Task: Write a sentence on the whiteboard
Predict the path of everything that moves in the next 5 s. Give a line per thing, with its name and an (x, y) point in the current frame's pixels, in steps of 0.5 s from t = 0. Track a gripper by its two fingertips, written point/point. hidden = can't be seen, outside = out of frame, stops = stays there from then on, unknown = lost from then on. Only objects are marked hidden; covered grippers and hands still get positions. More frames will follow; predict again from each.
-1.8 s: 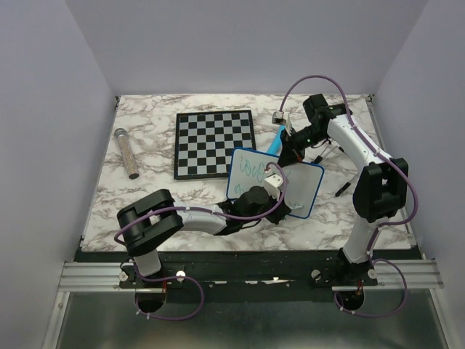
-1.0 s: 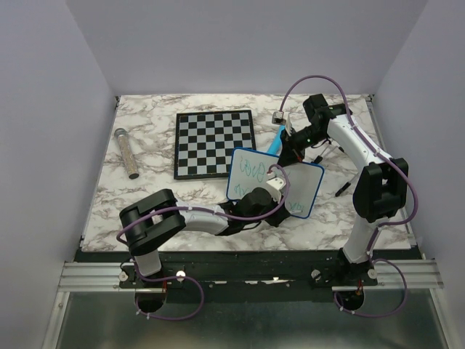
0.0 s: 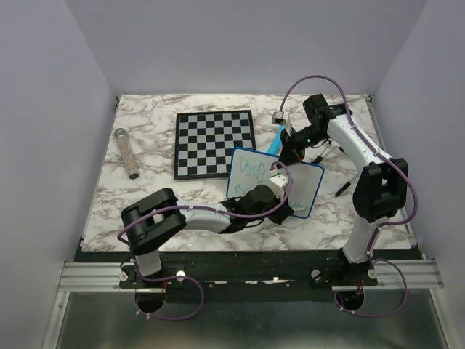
blue-framed whiteboard: (275, 182) (275, 182) (275, 182) (275, 182) (276, 183) (277, 184) (290, 174) (331, 144) (352, 138) (353, 149) (353, 153)
white marker pen: (291, 211) (293, 210) (290, 212) (292, 216) (272, 207) (246, 196) (227, 188) (225, 190) stops
robot's left gripper: (292, 209)/(292, 210) (292, 208)/(293, 209) (291, 211)/(292, 211) (292, 216)/(293, 216) (288, 214)/(289, 215) (253, 199)/(253, 200) (225, 188)/(225, 188) (222, 191)/(223, 191) stops
robot's right gripper: (277, 166)/(277, 166) (277, 166)/(277, 166) (277, 166)/(277, 166) (277, 166)/(277, 166) (277, 166)/(277, 166) (277, 166)/(277, 166) (288, 162)/(288, 162) (324, 141)/(324, 141) (357, 123)/(357, 123) (354, 137)/(354, 137) (356, 139)/(356, 139)

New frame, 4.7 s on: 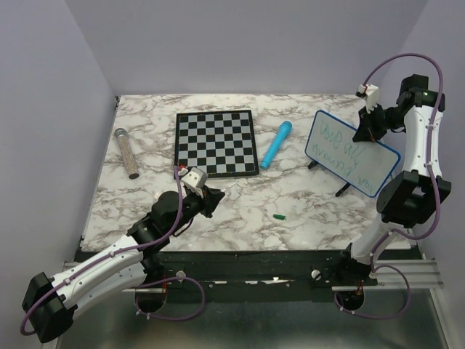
robot's right gripper: (355, 139)/(355, 139) (355, 136)/(355, 136) (352, 143)/(352, 143) (353, 151)/(356, 150) (354, 152)/(362, 150) (360, 149)/(369, 146) (360, 148)/(371, 145) (360, 149)/(372, 145) (361, 148)/(376, 144) (358, 140)/(378, 135) (359, 136)/(383, 127)

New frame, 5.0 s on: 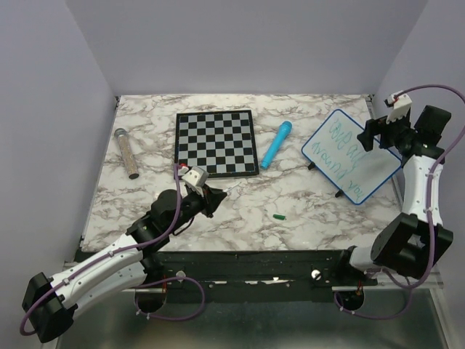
white marker pen: (227, 190) (229, 195) (232, 201) (235, 208) (239, 215) (248, 226) stops
green marker cap: (279, 217) (279, 217) (279, 217) (279, 217) (279, 217) (280, 217) (279, 218) (278, 222) (276, 225) (274, 227) (273, 228)
robot's left gripper: (225, 192)/(226, 192) (227, 196)/(227, 197) (225, 209)/(226, 209) (228, 208)/(228, 209) (237, 217)/(237, 218) (249, 226)/(249, 227) stops
robot's right gripper: (359, 136)/(383, 127) (303, 190)/(306, 172) (284, 220)/(284, 210) (279, 219)/(279, 214) (279, 215)/(279, 215) (282, 215)/(282, 215) (279, 216)/(279, 216) (278, 220)/(278, 220) (276, 223)/(276, 223) (275, 226)/(275, 226) (274, 227)/(274, 227)

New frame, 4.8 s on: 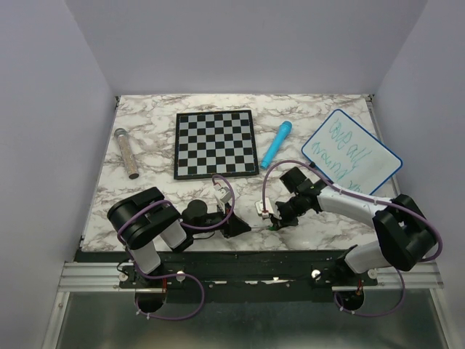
robot's left gripper: (251, 227)/(251, 227) (250, 227)/(251, 228) (250, 227)/(251, 228) (250, 228)/(250, 228) (249, 228)/(249, 228) (250, 227)/(251, 227) (251, 226)/(252, 226) (256, 225)/(256, 225) (262, 222)/(263, 222) stops
robot's right gripper: (274, 227)/(274, 227) (274, 226)/(274, 226) (273, 225)/(273, 225) (273, 225)/(273, 225) (273, 224)/(273, 224) (273, 224)/(273, 224) (273, 224)/(273, 224) (272, 224)/(272, 224) (276, 221)/(276, 221) (270, 222)/(268, 213) (274, 232)/(271, 222)

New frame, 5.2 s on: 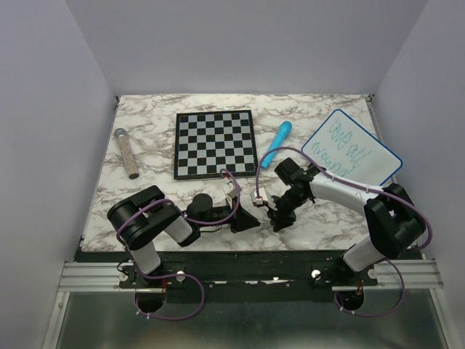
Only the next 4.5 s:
white marker pen: (259, 224) (266, 226) (273, 229) (279, 228) (280, 225) (276, 213) (265, 208) (255, 204) (253, 211) (252, 213)
green marker cap: (274, 223) hidden hidden hidden hidden hidden hidden (267, 198) (264, 203) (264, 204)
robot's left gripper: (260, 221)/(260, 222) (265, 221)/(265, 222) (276, 227)/(276, 227) (283, 228)/(283, 228) (285, 228)/(285, 228) (282, 214)/(283, 214) (270, 218)/(270, 218) (255, 205)/(255, 205) (244, 203)/(251, 207) (223, 175)/(241, 181)
robot's right gripper: (274, 230)/(272, 225) (277, 228)/(276, 227) (288, 232)/(288, 232) (295, 232)/(295, 232) (297, 234)/(296, 232) (277, 231)/(273, 213) (280, 211)/(279, 189) (283, 200)/(285, 179) (284, 199)/(287, 178) (301, 174)/(317, 158)

